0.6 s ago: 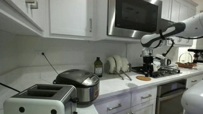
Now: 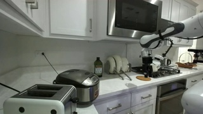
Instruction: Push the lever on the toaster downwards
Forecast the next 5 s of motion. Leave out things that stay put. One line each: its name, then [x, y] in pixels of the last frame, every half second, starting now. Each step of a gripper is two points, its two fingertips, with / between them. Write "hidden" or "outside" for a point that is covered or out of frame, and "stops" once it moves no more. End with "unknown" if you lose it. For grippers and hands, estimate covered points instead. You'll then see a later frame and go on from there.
gripper: [150, 77]/[146, 78] [142, 84]/[141, 86] [136, 89]/[138, 94] [130, 91]/[134, 97] [124, 90]/[128, 97] [116, 85]/[118, 92] [107, 85]/[108, 94] [99, 85]/[100, 94] [93, 85]/[92, 91] [89, 89]/[89, 90] [82, 94]/[82, 94]

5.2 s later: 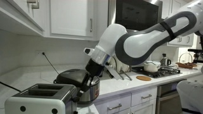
black toaster lever: [75, 100] [75, 100] [75, 101] [75, 107] [75, 112] stops
gripper: [79, 95]/[79, 95] [73, 98]/[73, 98] [73, 99]/[73, 99] [74, 105]/[74, 105] [74, 111]/[74, 111] [74, 112]/[74, 112] [73, 113]/[73, 113] [74, 113]/[74, 113] [74, 110]/[74, 110] [75, 102]/[75, 102] [85, 94]/[84, 99]

